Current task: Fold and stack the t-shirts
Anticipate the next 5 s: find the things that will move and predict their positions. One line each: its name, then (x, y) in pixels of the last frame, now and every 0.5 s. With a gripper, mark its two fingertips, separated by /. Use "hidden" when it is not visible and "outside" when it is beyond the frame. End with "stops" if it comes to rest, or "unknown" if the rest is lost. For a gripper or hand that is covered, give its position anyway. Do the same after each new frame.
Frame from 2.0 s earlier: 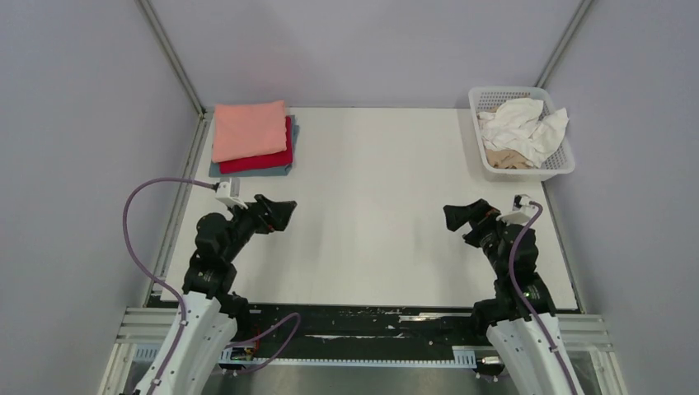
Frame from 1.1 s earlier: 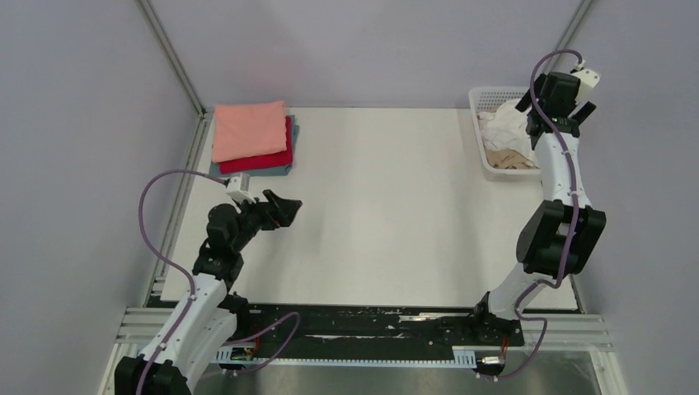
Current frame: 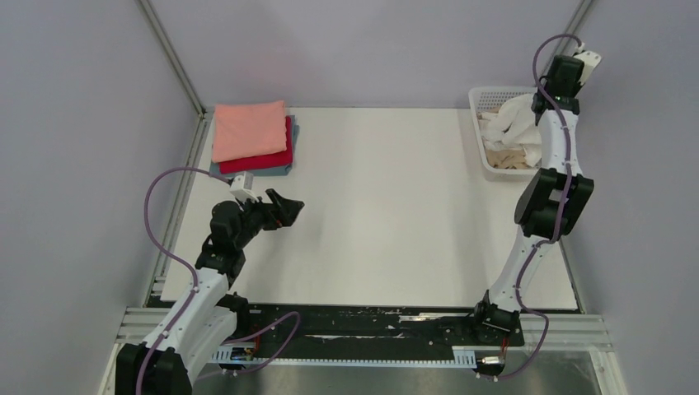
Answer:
white t-shirt: (522, 127) (538, 83) (411, 113) (346, 180) (363, 227) (363, 227) (363, 227) (367, 226) (369, 223) (367, 221) (357, 217)
robot's left gripper: (280, 205)/(302, 202) (282, 206)/(303, 203) (280, 213)/(301, 207) (260, 224)/(280, 210) (265, 242)/(286, 225) (278, 277)/(303, 263) (279, 281)/(304, 270) (305, 265)/(305, 265) (282, 240)/(282, 240) (273, 238)/(273, 238) (268, 214)/(268, 214)
robot's right gripper: (561, 99)/(562, 100) outside (400, 62)/(401, 62) (417, 139)/(423, 141) (437, 183)/(467, 196) (437, 196)/(468, 209) (437, 202)/(468, 215) (435, 209)/(465, 222) (429, 221)/(454, 232) (421, 230)/(435, 236) (427, 200)/(428, 200)

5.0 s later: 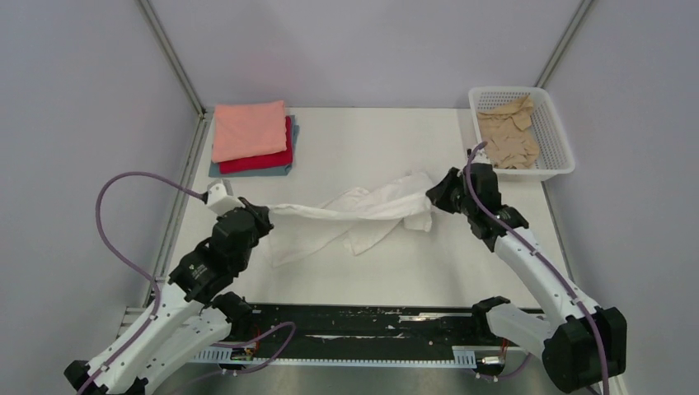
white t-shirt: (356, 217) (347, 177) (369, 148) (384, 59) (381, 120) (379, 156) (377, 192) (377, 193) (382, 188) stops
robot's left gripper: (266, 207)/(266, 207) (219, 137)/(219, 137) (252, 60)/(252, 60) (264, 35)/(264, 35) (271, 187)/(271, 187) (248, 225)/(270, 205) (291, 219)/(317, 210) (304, 227)/(330, 221) (299, 224)/(325, 217) (295, 223)/(322, 215) (256, 231)/(281, 213)
robot's right gripper: (428, 192)/(429, 193) (461, 120)/(462, 120) (458, 61)/(460, 61) (479, 19)/(481, 19) (423, 206)/(434, 207) (430, 218)/(465, 224) (443, 251)/(465, 262) (443, 255)/(445, 256) (467, 219)/(469, 219) (470, 219)/(504, 229) (430, 236)/(460, 244)

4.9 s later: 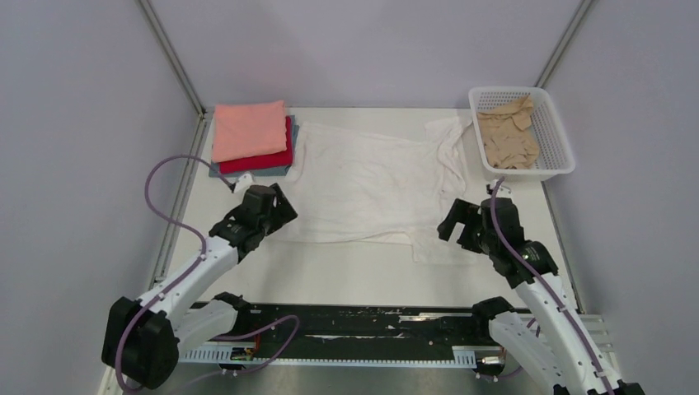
white t-shirt: (382, 188) (382, 188) (380, 187) (378, 187) (378, 187) (376, 195) (378, 206) stops
robot's left gripper: (265, 224)/(291, 209) (253, 248)/(272, 228) (271, 234)/(271, 234) (271, 235)/(271, 235) (271, 235)/(271, 235) (268, 242)/(268, 242) (263, 251)/(263, 251) (248, 252)/(268, 230) (285, 224)/(307, 208) stops
robot's right gripper: (439, 228)/(471, 238) (422, 250)/(453, 260) (437, 252)/(467, 267) (446, 251)/(465, 262) (451, 258)/(452, 259) (459, 283)/(461, 283) (435, 268)/(473, 274) (415, 182)/(449, 187) (403, 168)/(430, 160) (441, 163)/(470, 160) (424, 150)/(454, 148)

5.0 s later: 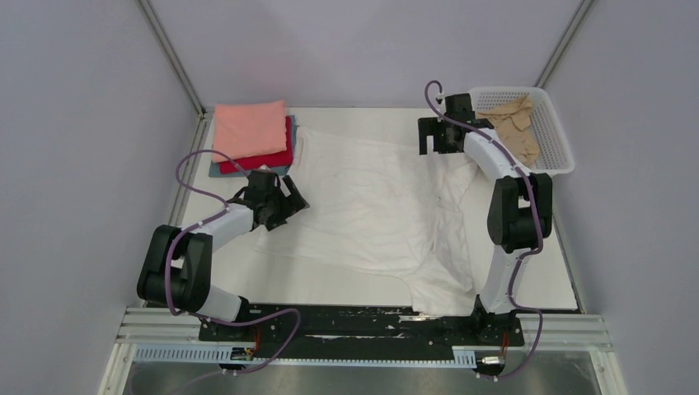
white t-shirt: (378, 207) (380, 208) (387, 208) (387, 207) (388, 200) stops
robot's left gripper: (285, 220)/(307, 205) (285, 219)/(307, 204) (283, 219)/(305, 203) (283, 219)/(305, 204) (283, 219)/(305, 203) (278, 221)/(301, 204) (250, 257)/(272, 236) (259, 250)/(268, 240) (267, 243)/(267, 243) stops
robot's right gripper: (422, 152)/(451, 150) (419, 195)/(448, 199) (463, 200)/(494, 212) (431, 183)/(461, 191) (424, 157)/(452, 162) (422, 148)/(450, 150) (430, 169)/(463, 178) (440, 195)/(473, 207) (421, 248)/(456, 250) (428, 290)/(450, 294) (430, 291)/(433, 291)

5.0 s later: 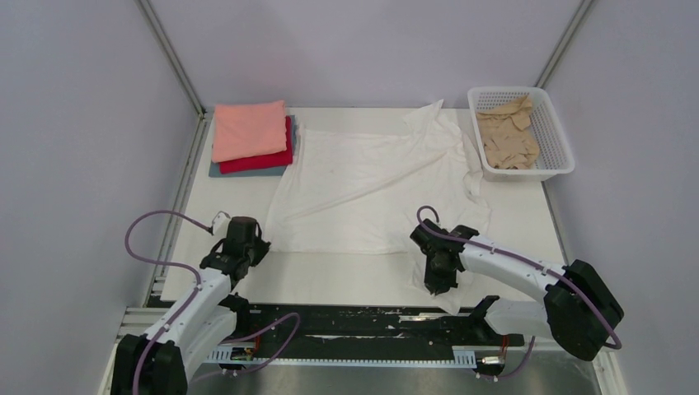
robot's left gripper: (265, 245)/(265, 245) (266, 246)/(266, 246) (265, 254)/(265, 254) (273, 235)/(273, 235) (275, 207)/(275, 207) (273, 204)/(273, 204) (264, 208)/(282, 184) (287, 217)/(308, 200) (285, 224)/(306, 206) (279, 226)/(300, 208) (279, 226)/(300, 208)
robot's right gripper: (432, 292)/(434, 292) (444, 283)/(446, 283) (451, 296)/(452, 296) (451, 242)/(452, 242) (453, 213)/(454, 213) (448, 191)/(450, 191) (426, 168)/(453, 163) (402, 209)/(431, 211) (420, 182)/(450, 186) (416, 163)/(446, 165) (409, 205)/(438, 208)

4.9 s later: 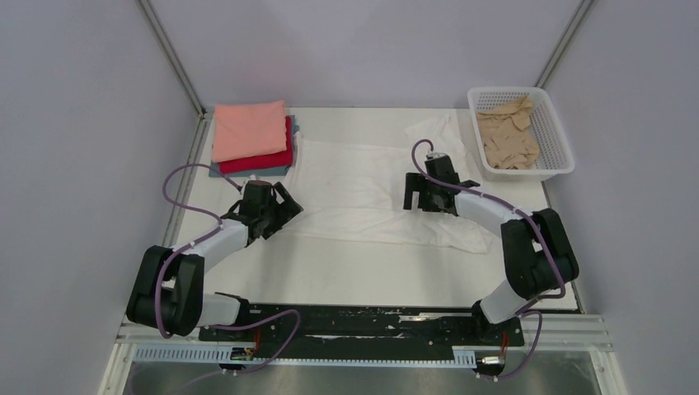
white t-shirt: (387, 191) (387, 191) (387, 191) (387, 191) (386, 193) (383, 197) (385, 212) (382, 231) (380, 240) stops
robot's left gripper: (279, 226)/(300, 208) (278, 226)/(300, 209) (278, 227)/(299, 209) (277, 227)/(299, 209) (278, 229)/(300, 212) (298, 206)/(321, 193) (307, 239)/(330, 227) (302, 262)/(324, 248) (300, 263)/(322, 248) (278, 227)/(303, 210) (264, 189)/(287, 173)
robot's right gripper: (406, 204)/(436, 207) (426, 179)/(454, 187) (421, 151)/(450, 159) (390, 182)/(417, 189) (394, 187)/(424, 192) (390, 208)/(419, 210) (401, 232)/(431, 235) (406, 250)/(435, 254) (405, 257)/(434, 264) (423, 210)/(454, 218) (430, 200)/(464, 208)

